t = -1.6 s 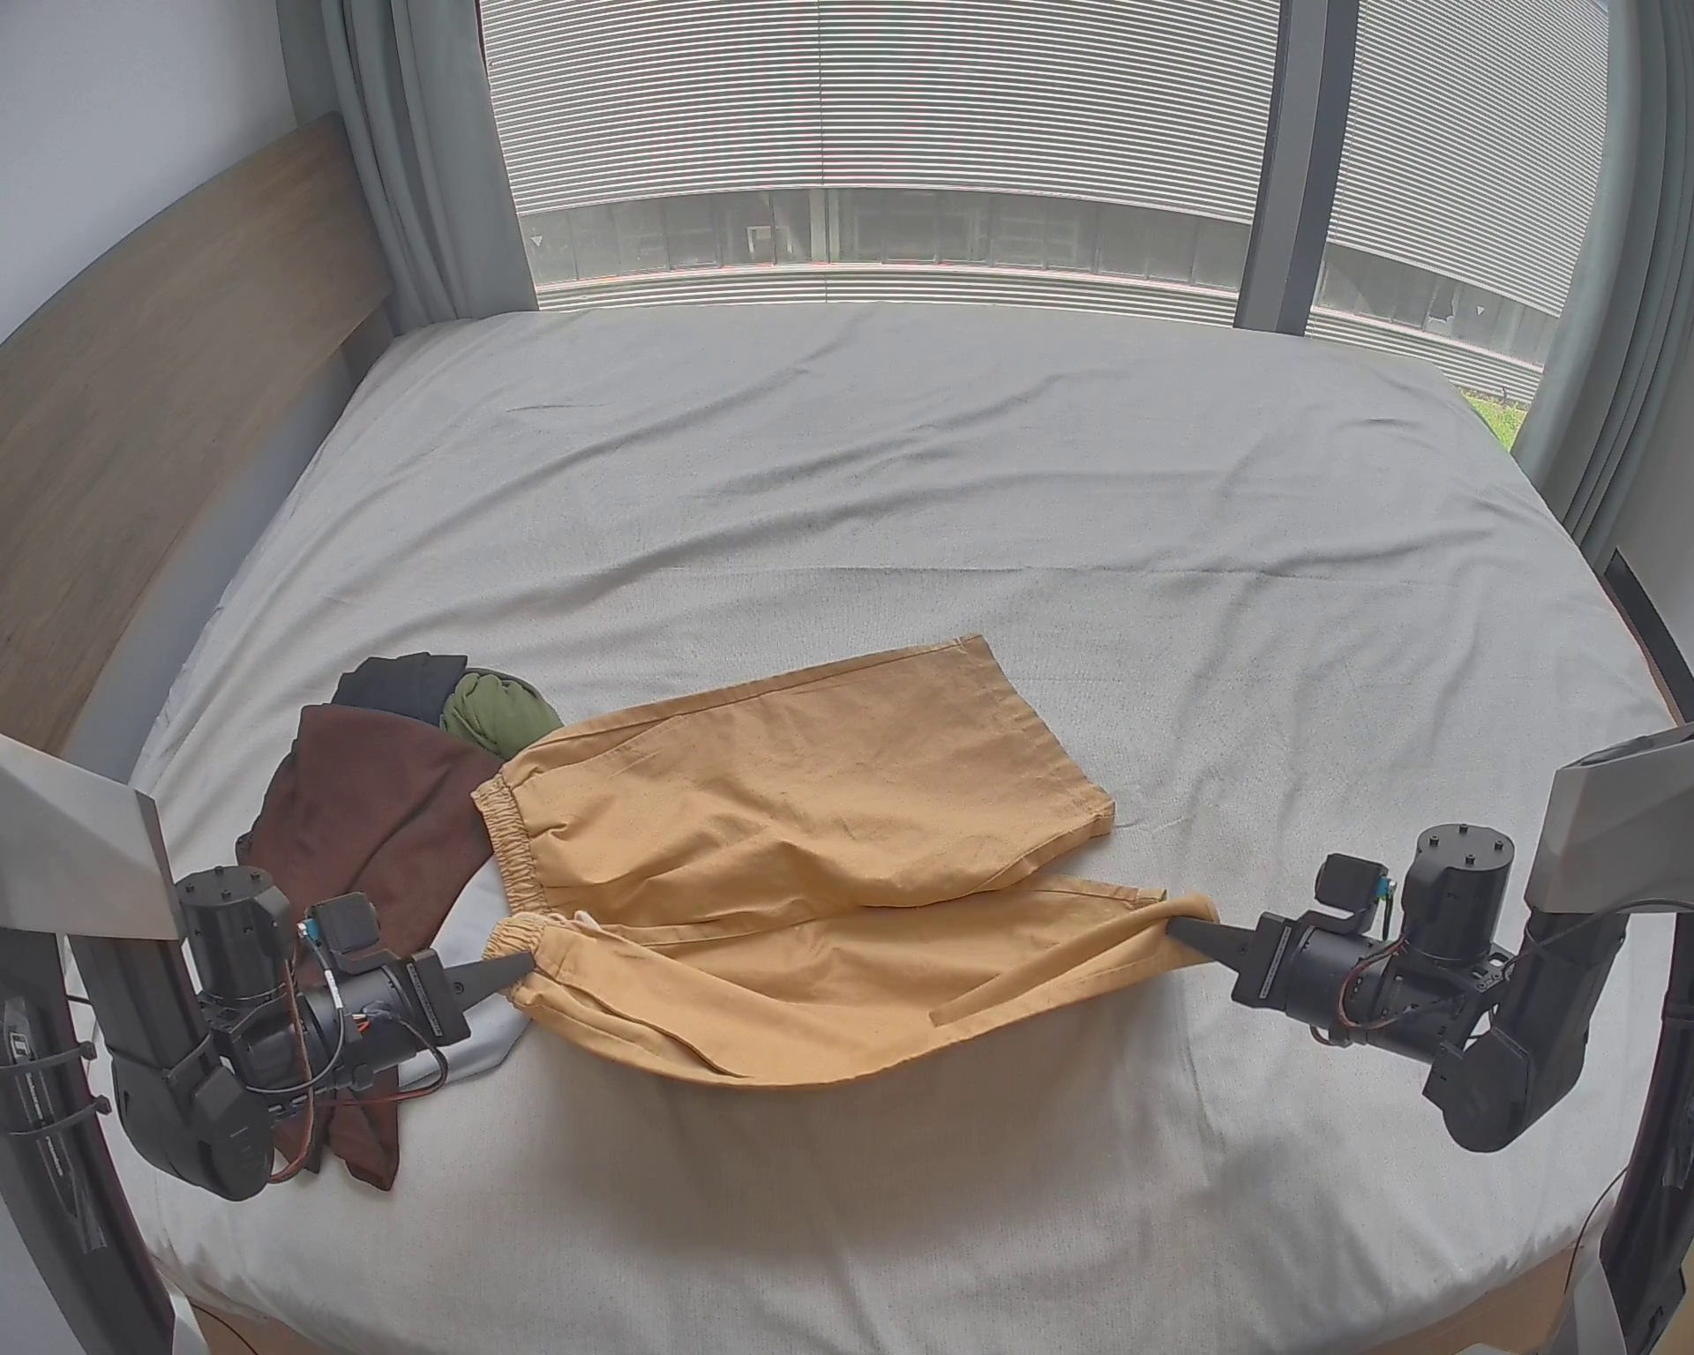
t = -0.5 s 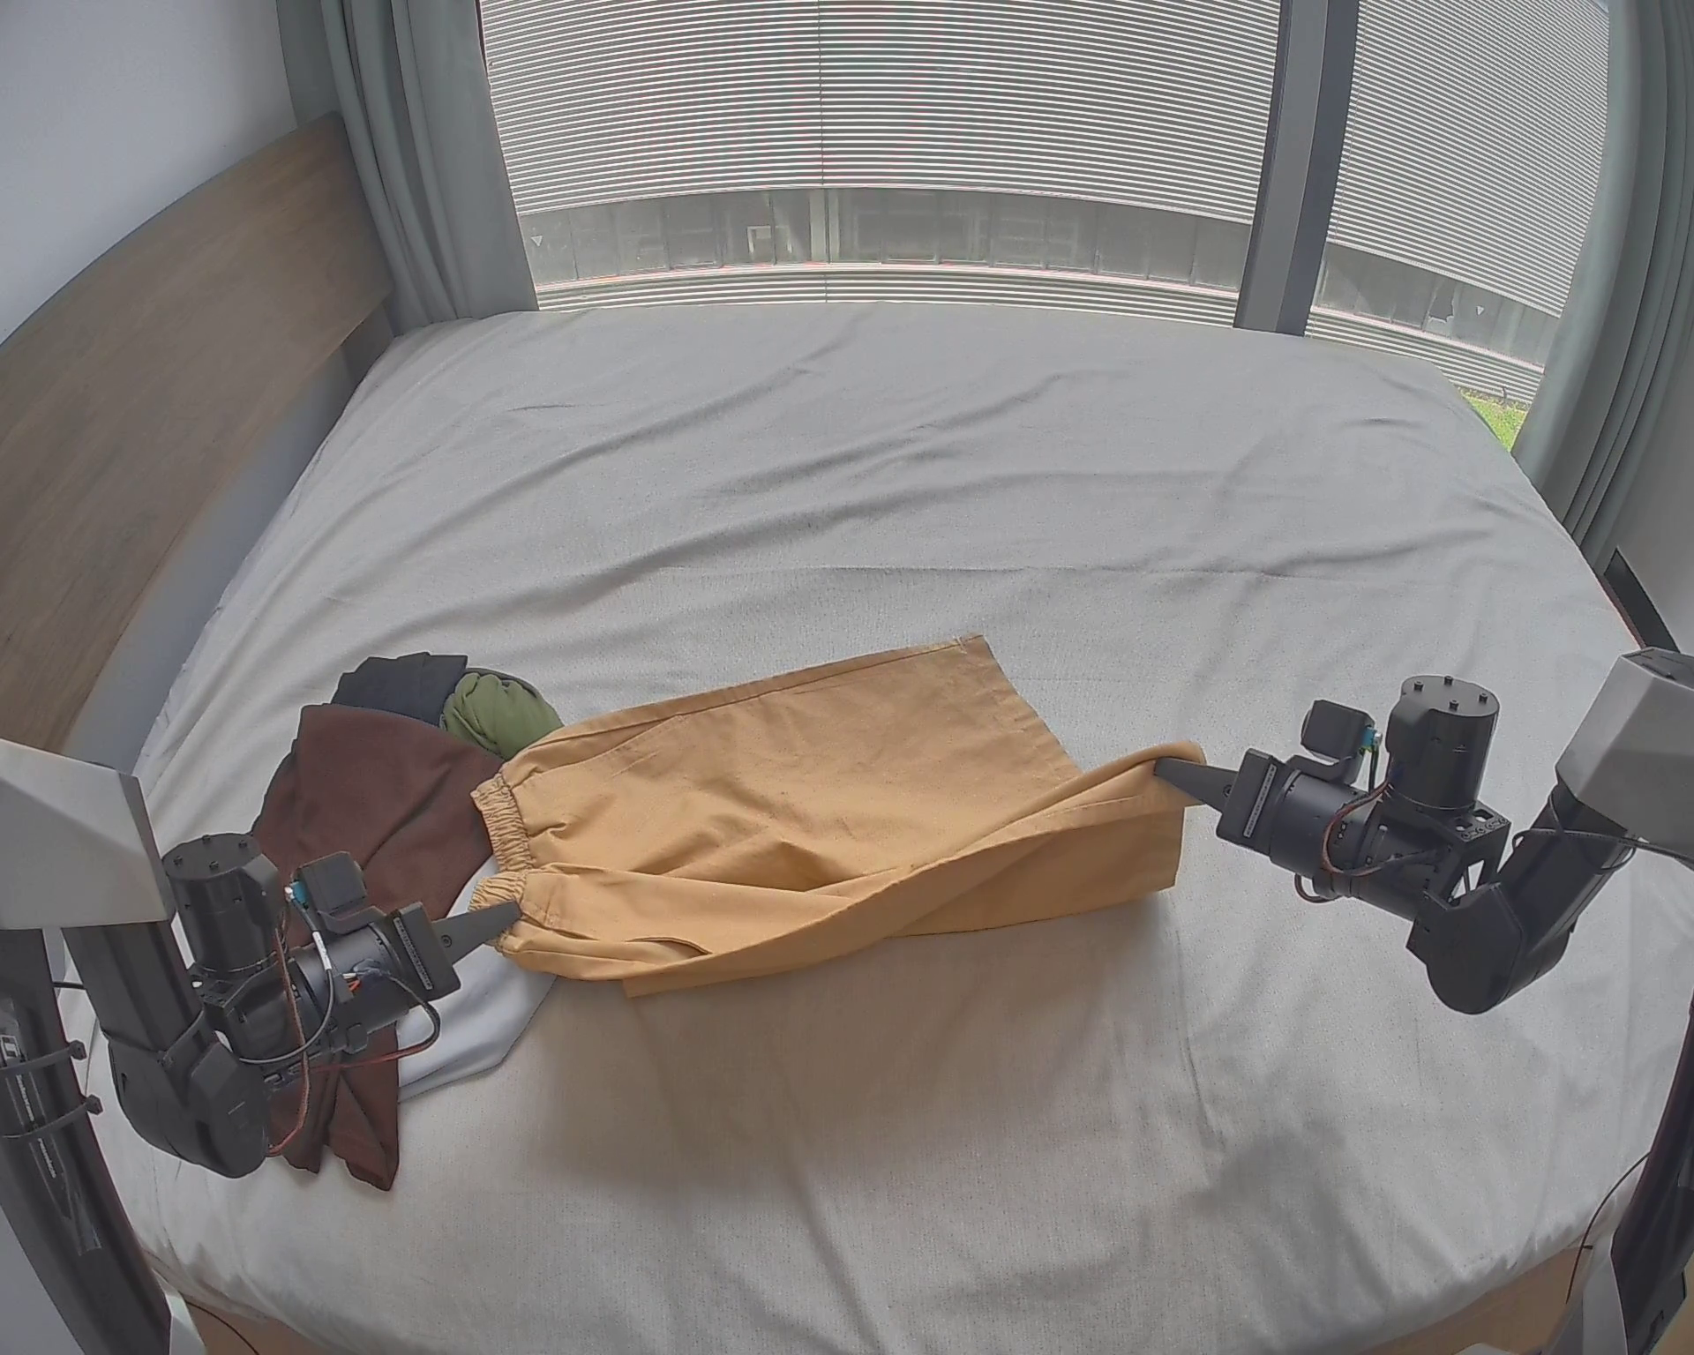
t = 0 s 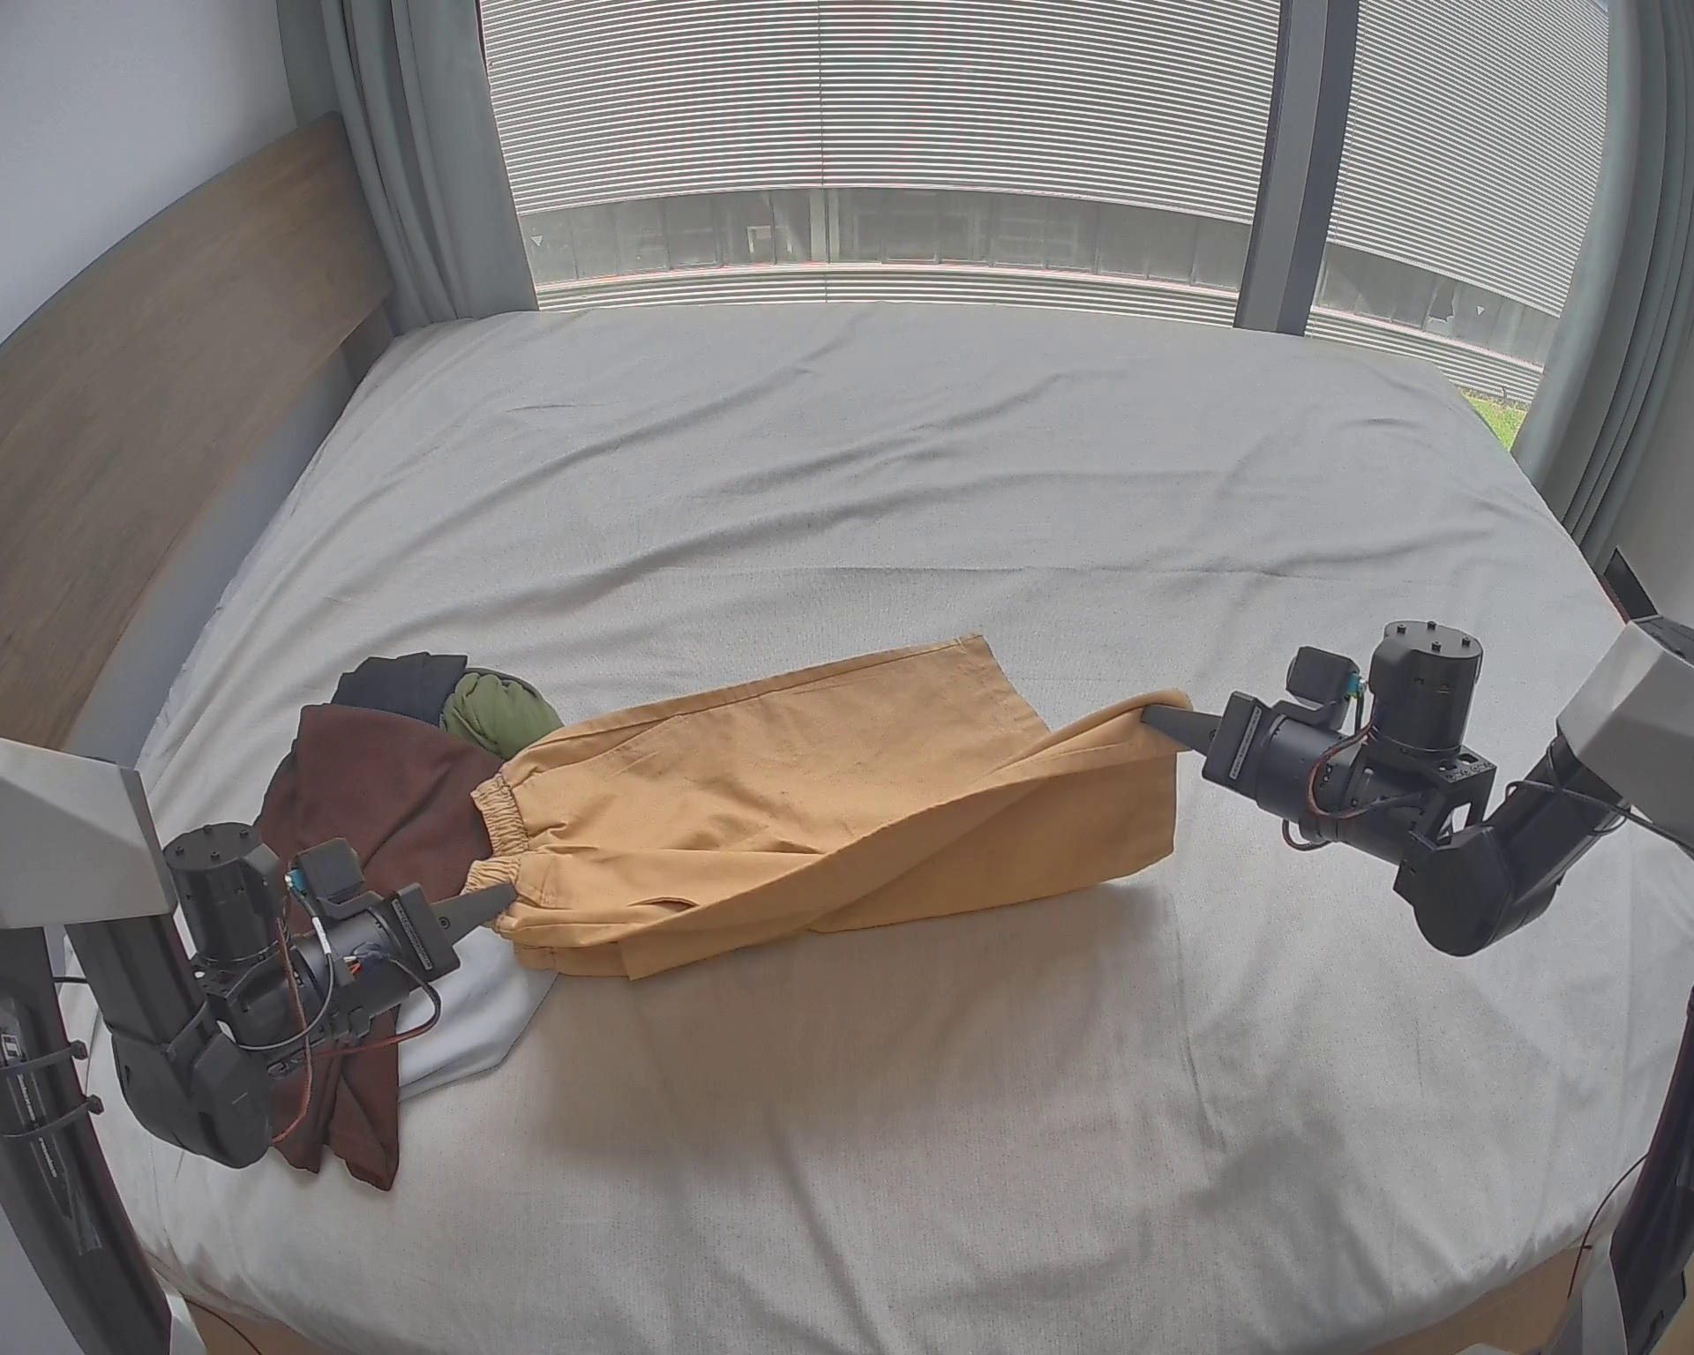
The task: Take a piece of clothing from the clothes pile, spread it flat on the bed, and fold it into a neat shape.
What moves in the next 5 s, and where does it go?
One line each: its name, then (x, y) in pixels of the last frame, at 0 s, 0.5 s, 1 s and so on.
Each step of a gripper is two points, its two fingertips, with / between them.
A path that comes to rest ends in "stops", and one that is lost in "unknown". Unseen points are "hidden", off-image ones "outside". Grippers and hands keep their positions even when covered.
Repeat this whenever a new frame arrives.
tan shorts: (826, 807) (821, 801) (816, 795) (809, 795) (801, 796) (795, 800) stops
robot's left gripper: (502, 892)/(507, 889) (491, 854)/(496, 850) (481, 820)/(485, 816) (474, 818)/(478, 813) (471, 811)/(476, 806) (454, 818)/(483, 782) (415, 806)/(463, 742) (461, 833)/(516, 775) (487, 848)/(551, 800) stops
robot's right gripper: (1151, 709)/(1154, 711) (1119, 659)/(1122, 661) (1086, 632)/(1089, 634) (1044, 619)/(1047, 620) (1031, 633)/(1035, 634) (1004, 597)/(1054, 612) (997, 617)/(1066, 639) (1033, 749)/(1109, 775) (1056, 822)/(1136, 850) (1028, 819)/(1104, 850) (983, 796)/(1053, 834)

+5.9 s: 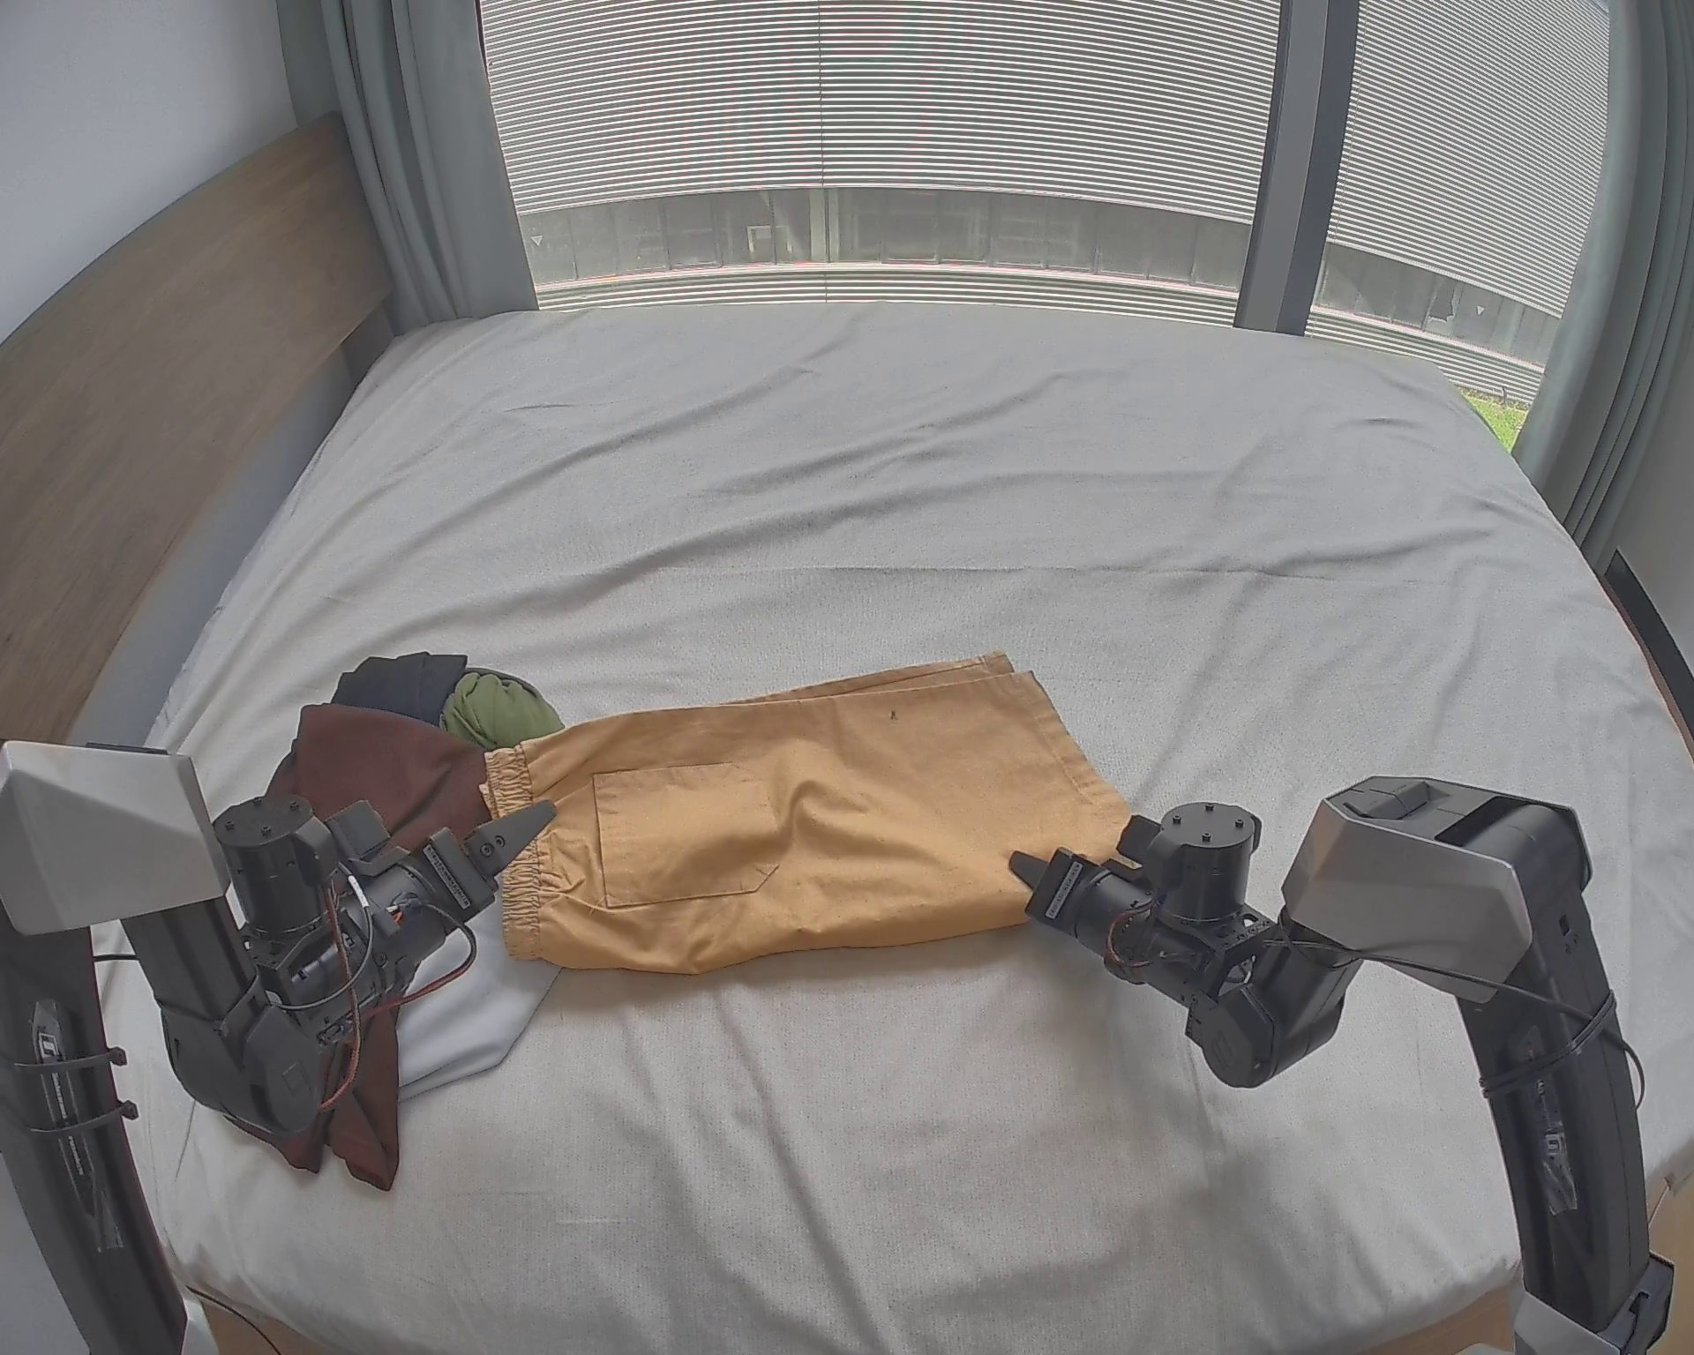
tan shorts: (802, 820) (871, 876) (940, 932) (951, 943) (958, 951) stops
robot's left gripper: (485, 857)/(548, 808) (485, 857)/(548, 808) (493, 861)/(556, 812) (495, 864)/(559, 816) (496, 864)/(561, 816) (502, 868)/(567, 821) (524, 902)/(591, 856) (546, 929)/(615, 886) (564, 940)/(637, 902) (591, 955)/(665, 919) (644, 948)/(720, 915)
robot's right gripper: (1018, 852)/(1022, 854) (1084, 922)/(1089, 924) (1165, 984)/(1170, 986) (1187, 1010)/(1191, 1011) (1161, 1009)/(1205, 1019) (1110, 1113)/(1191, 1113) (1080, 1094)/(1152, 1073) (1046, 940)/(1111, 930) stops

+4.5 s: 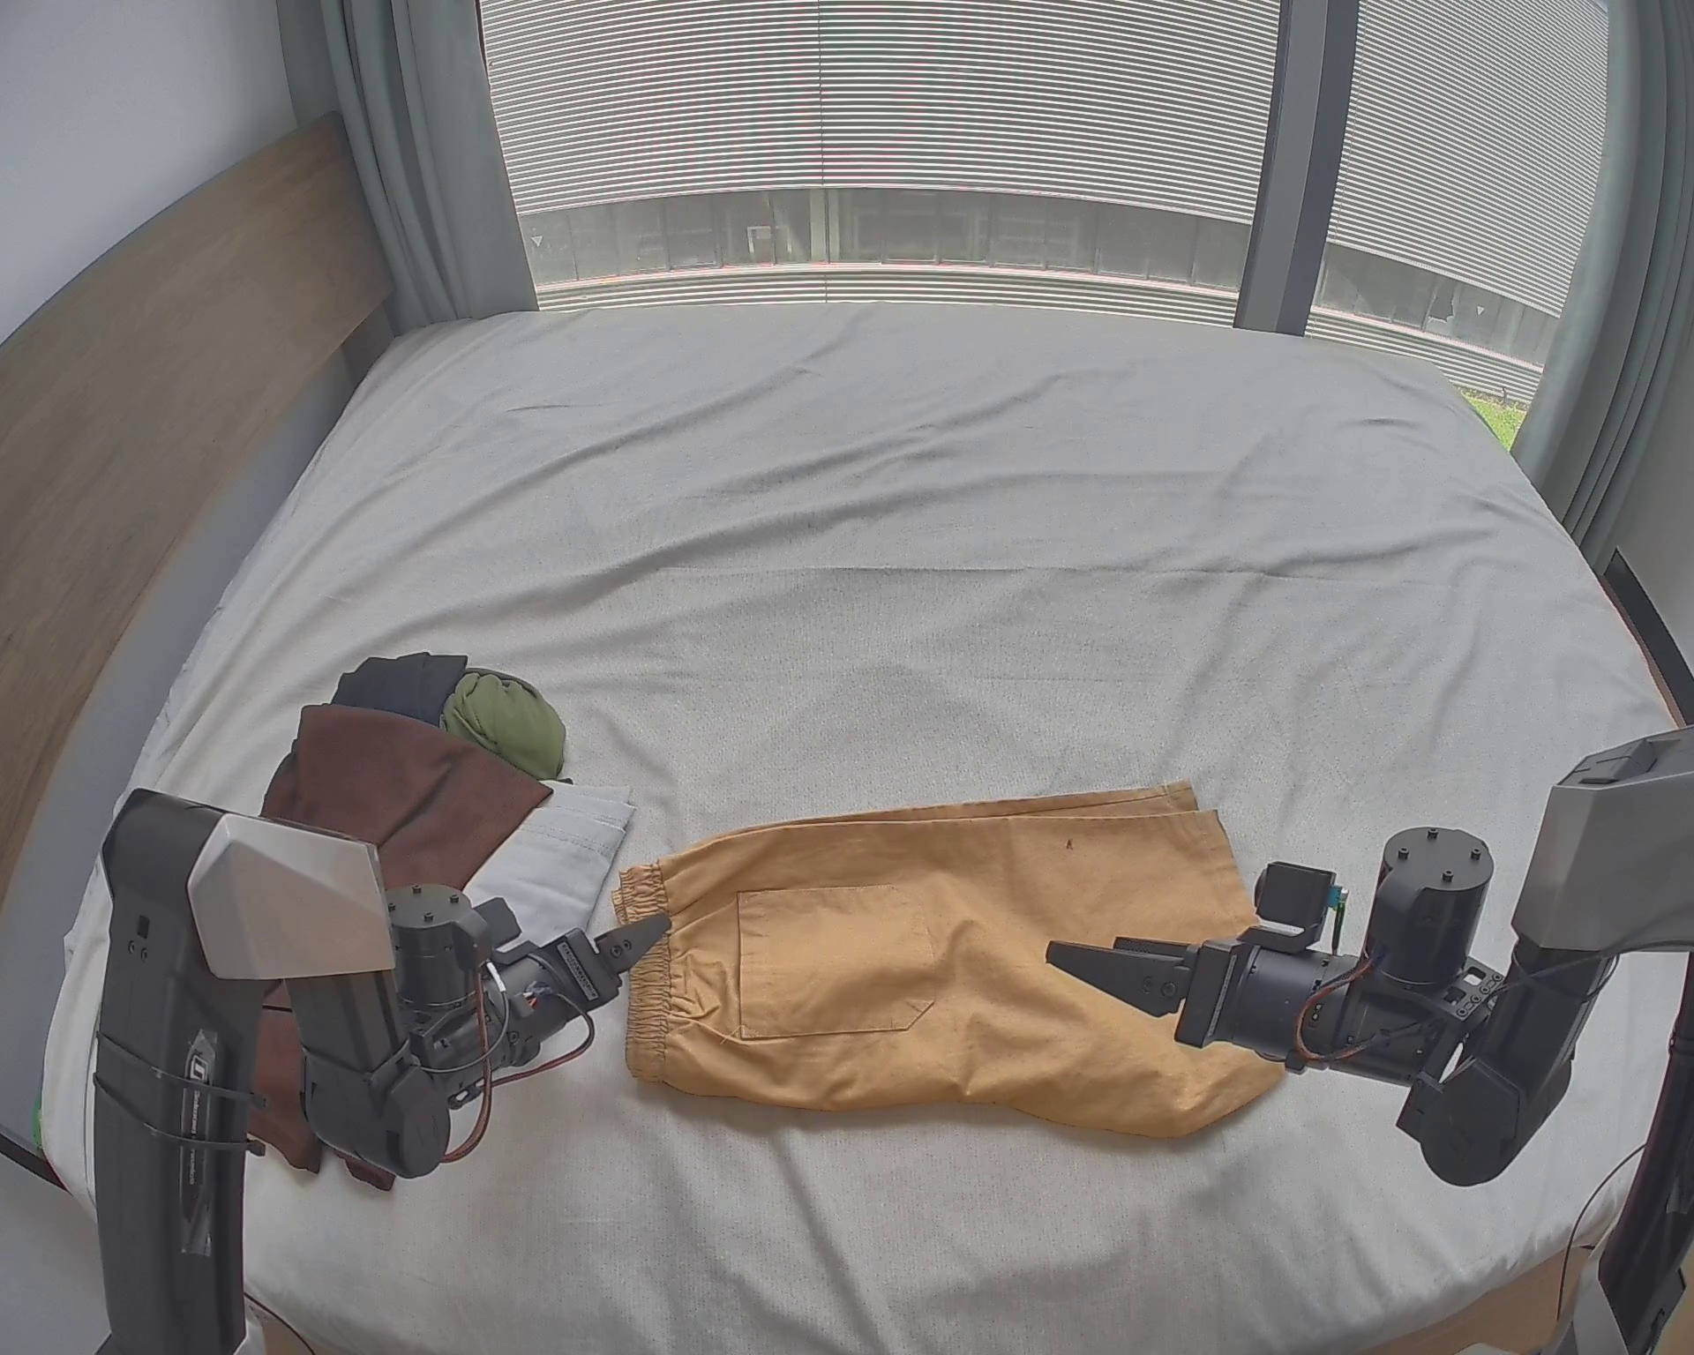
tan shorts: (963, 963) (963, 963) (963, 963) (941, 969) (913, 974) (877, 973) (864, 971) (899, 968) (936, 965) (969, 960) (987, 958)
robot's left gripper: (591, 955)/(665, 919) (644, 948)/(720, 915) (656, 942)/(728, 912) (677, 956)/(690, 951) (621, 943)/(633, 937) (556, 921)/(567, 914) (569, 905)/(580, 898) (673, 882)/(684, 876) (753, 863)/(765, 857) (833, 849)/(845, 843) (912, 851)/(925, 844)
robot's right gripper: (1055, 943)/(1120, 937) (1053, 946)/(1119, 940) (1053, 945)/(1119, 939) (1052, 947)/(1118, 941) (1050, 950)/(1116, 943) (1047, 951)/(1113, 943) (1048, 951)/(1115, 943) (1059, 942)/(1125, 936) (1072, 932)/(1137, 929) (1132, 881)/(1188, 888) (1169, 847)/(1221, 858)

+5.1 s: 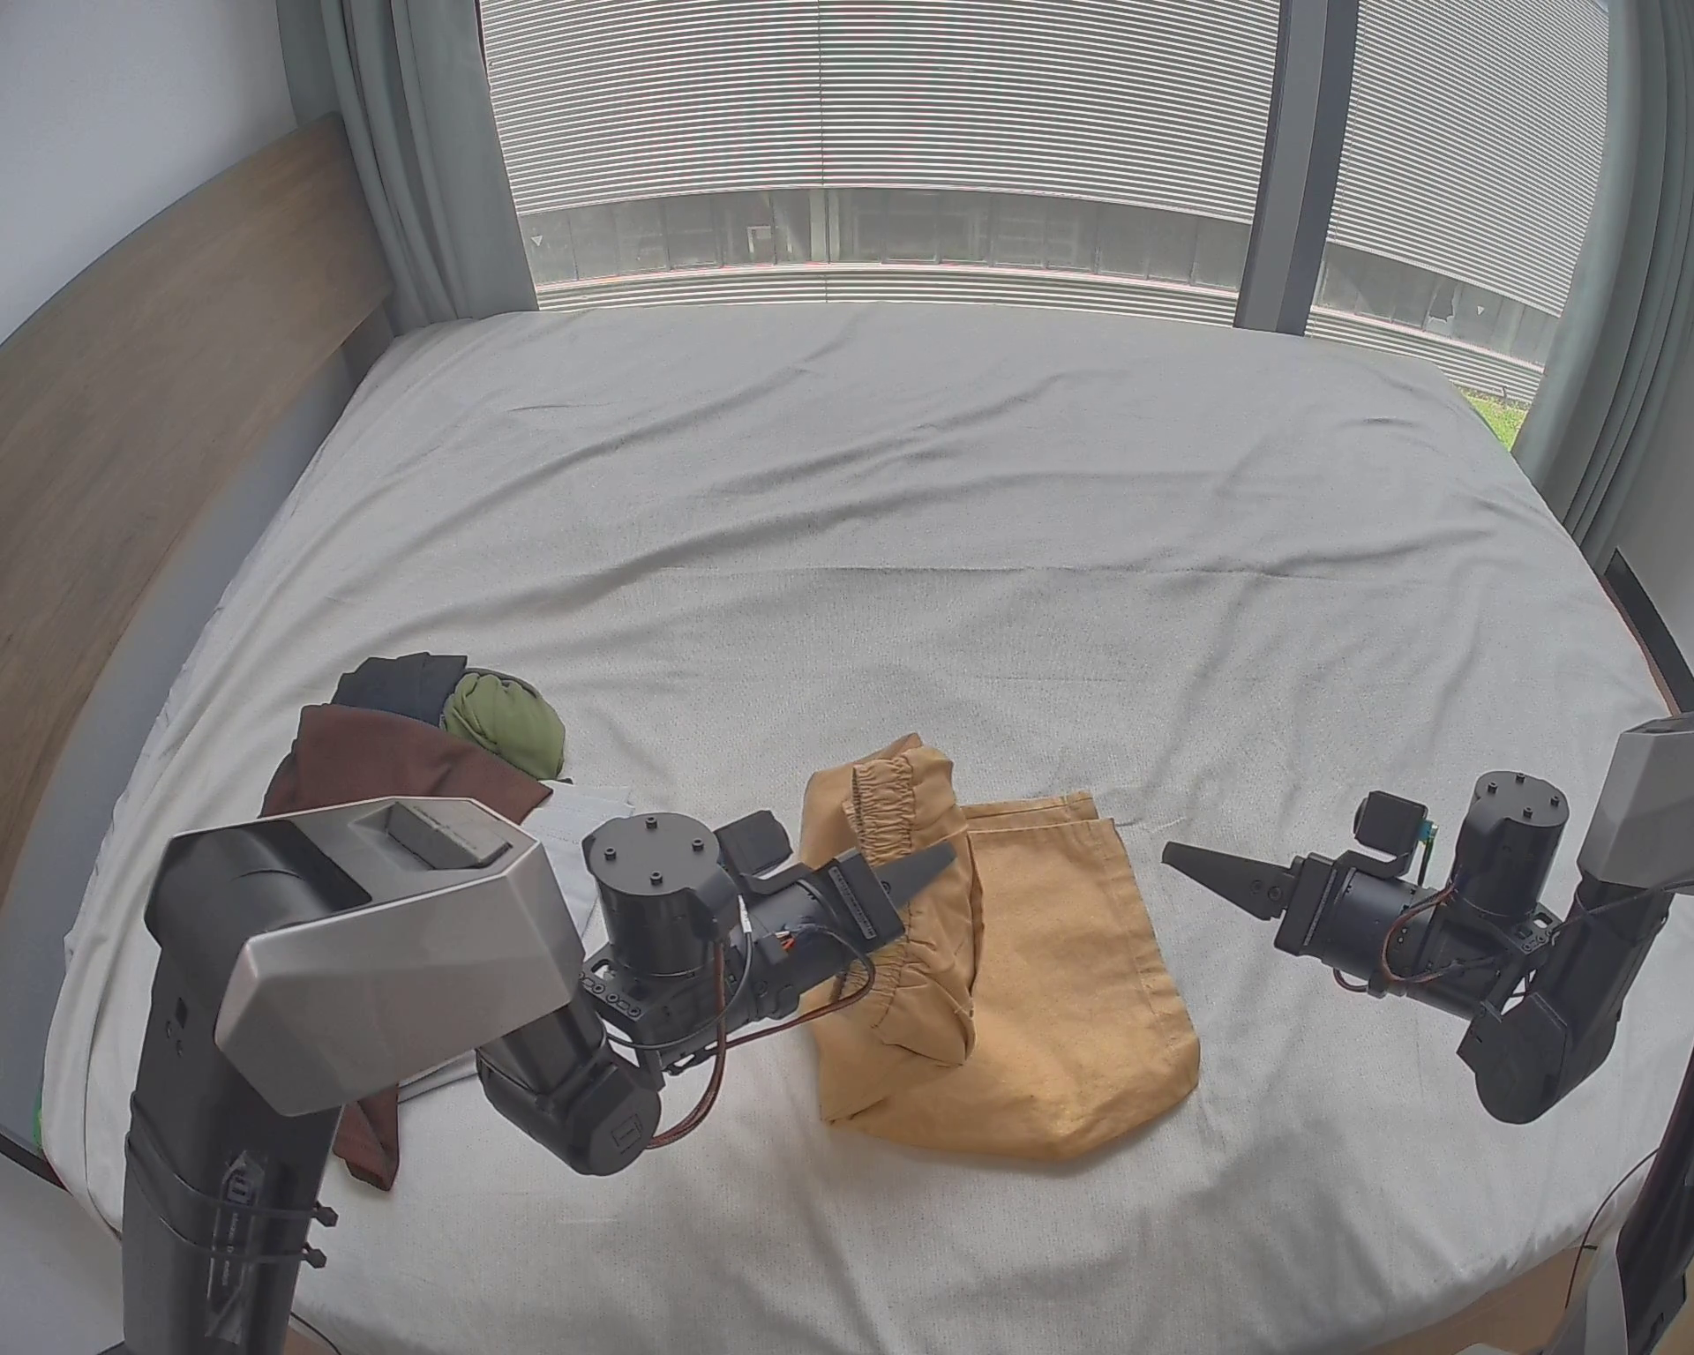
tan shorts: (990, 958) (1003, 955) (1011, 969) (1011, 982) stops
robot's left gripper: (932, 854)/(944, 847) (1002, 851)/(1015, 843) (1063, 883)/(1076, 875) (1030, 907)/(1095, 872) (946, 922)/(1035, 881) (784, 868)/(868, 820) (627, 863)/(708, 841) (611, 918)/(700, 914) (617, 940)/(706, 936) stops
robot's right gripper: (1171, 845)/(1223, 857) (1176, 841)/(1227, 854) (1182, 836)/(1232, 850) (1181, 837)/(1232, 851) (1178, 847)/(1229, 860) (1171, 860)/(1224, 872) (1171, 871)/(1225, 879) (1169, 950)/(1233, 946) (1150, 1023)/(1216, 1022) (1115, 1045)/(1182, 1045) (1086, 1060)/(1154, 1058)

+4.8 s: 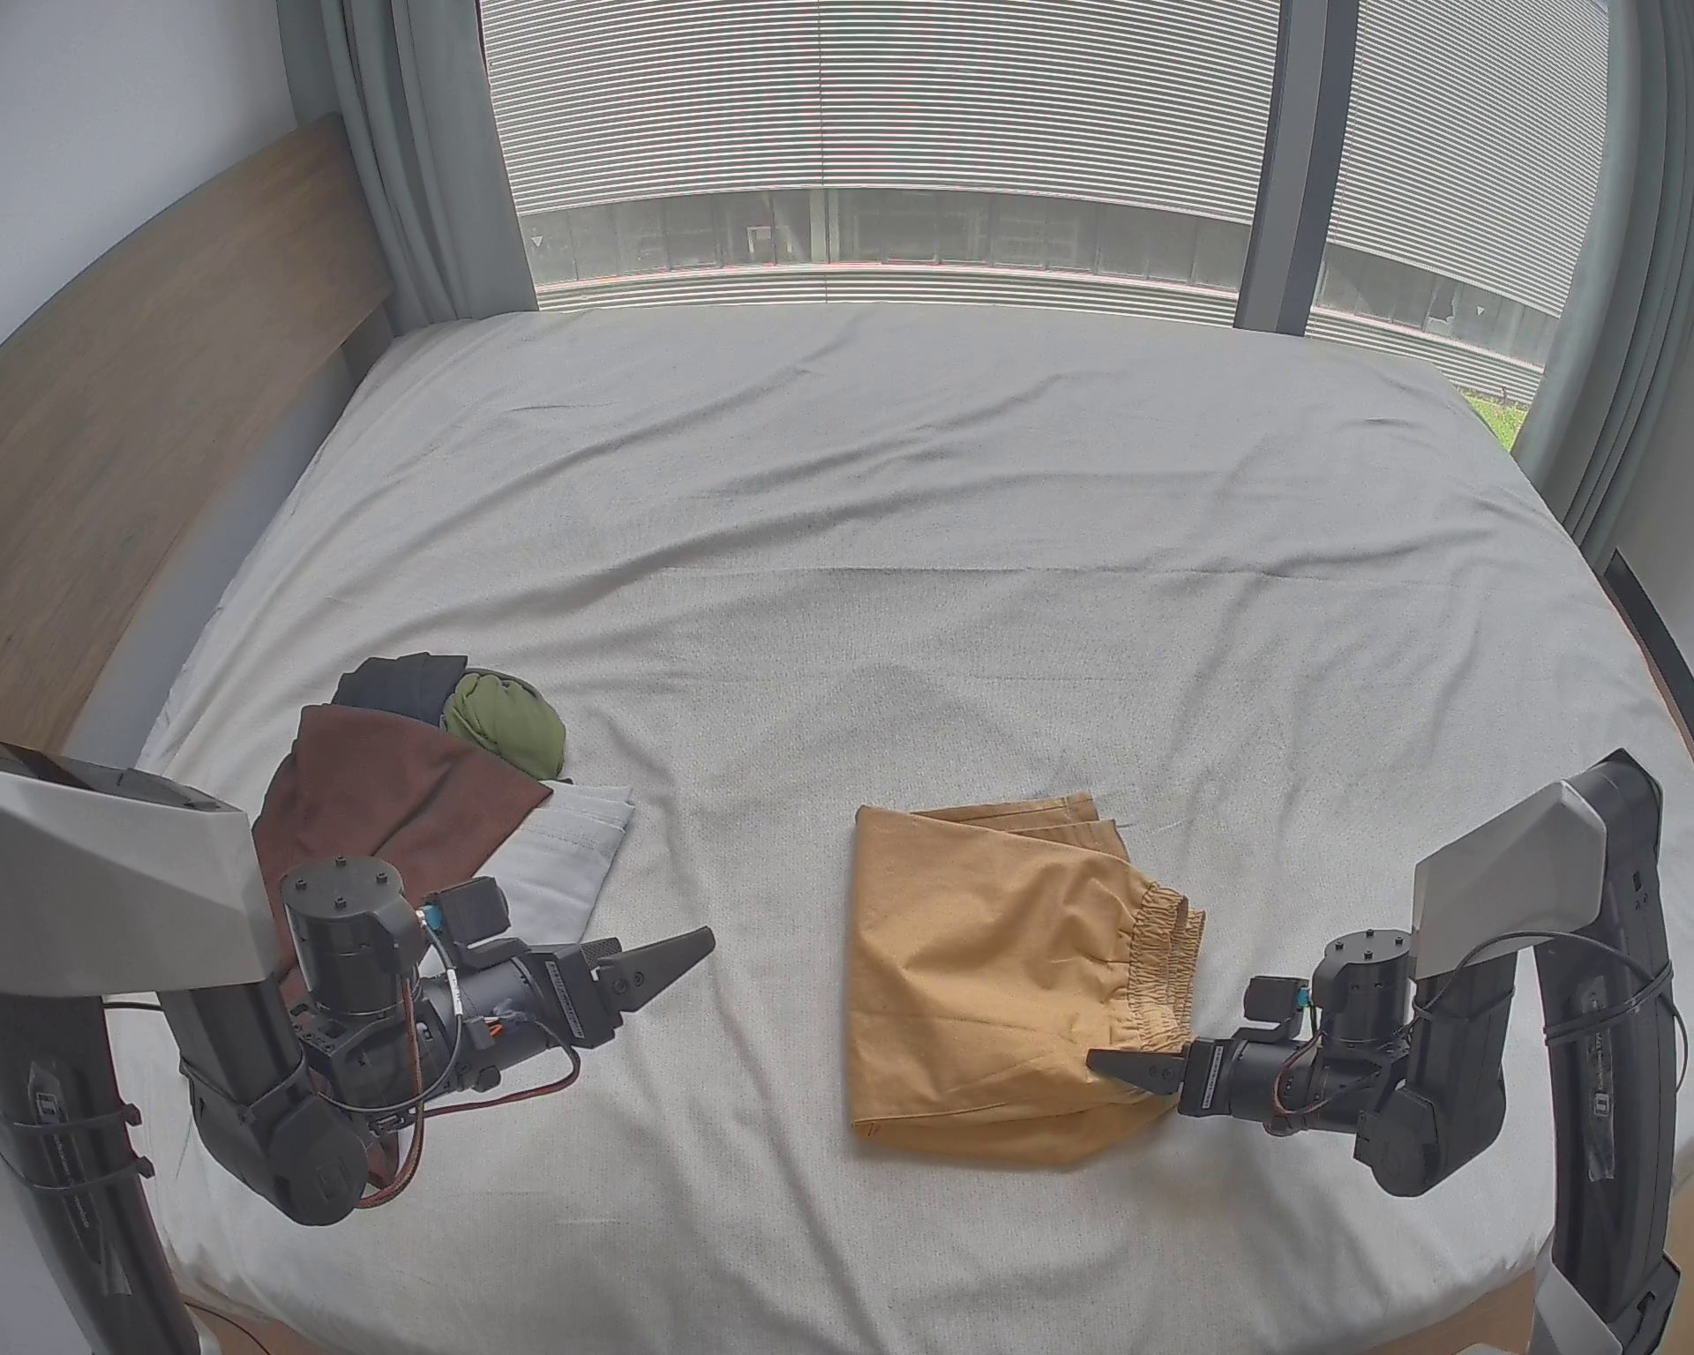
tan shorts: (1016, 985) (1016, 985) (1010, 973) (1003, 962) (997, 937) (992, 857) (980, 776) (972, 721) (971, 699) (966, 643) (950, 628)
robot's left gripper: (617, 941)/(706, 937) (614, 939)/(704, 935) (604, 938)/(697, 945) (598, 936)/(690, 941) (577, 930)/(668, 932) (576, 928)/(666, 929) (578, 932)/(668, 933) (578, 935)/(668, 936) stops
robot's right gripper: (1093, 1056)/(1161, 1055) (1082, 1059)/(1151, 1057) (1109, 1056)/(1124, 1056) (1105, 1044)/(1116, 1044) (1068, 933)/(1078, 931) (1057, 809)/(1067, 808) (1041, 707)/(1050, 707) (1023, 653)/(1032, 656) (1012, 625)/(1021, 628) (1018, 581)/(1027, 585) (994, 524)/(1004, 528)

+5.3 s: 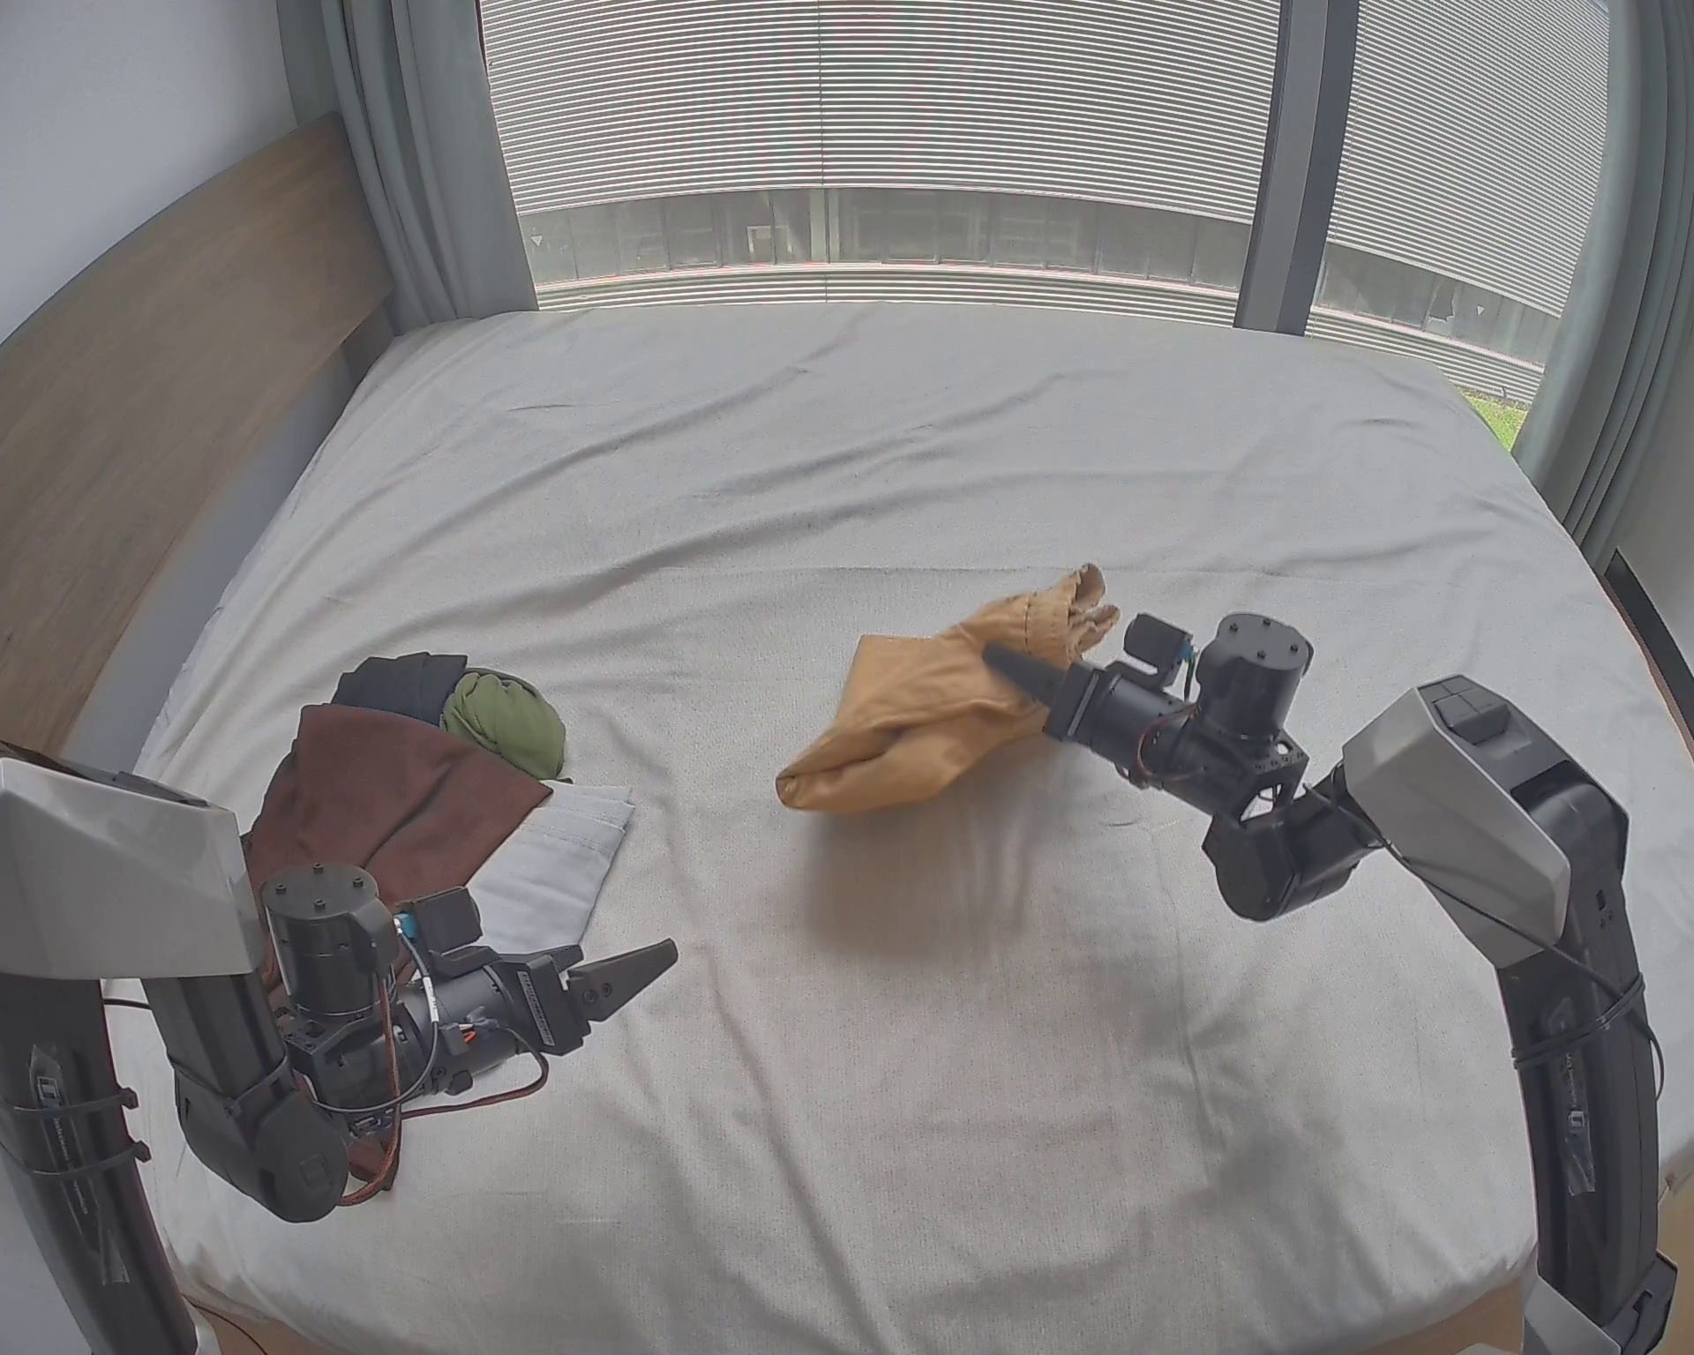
tan shorts: (945, 696) (962, 766) (970, 797) stops
robot's left gripper: (579, 947)/(669, 948) (581, 949)/(671, 950) (581, 948)/(671, 950) (581, 947)/(671, 948) (580, 944)/(670, 945) (579, 945)/(668, 946) (576, 930)/(666, 932) (537, 834)/(620, 868) (352, 884)/(402, 961) (230, 1058)/(282, 1168) (159, 1157)/(273, 1278)
robot's right gripper: (992, 643)/(1002, 645) (1028, 824)/(1037, 825) (1031, 871)/(1041, 871) (1084, 814)/(1140, 822) (1085, 705)/(1142, 714) (1014, 787)/(1075, 790) (1026, 775)/(1089, 780) (1193, 730)/(1258, 719) (1499, 801)/(1534, 758) (1611, 1061)/(1646, 965) (1639, 1079)/outside

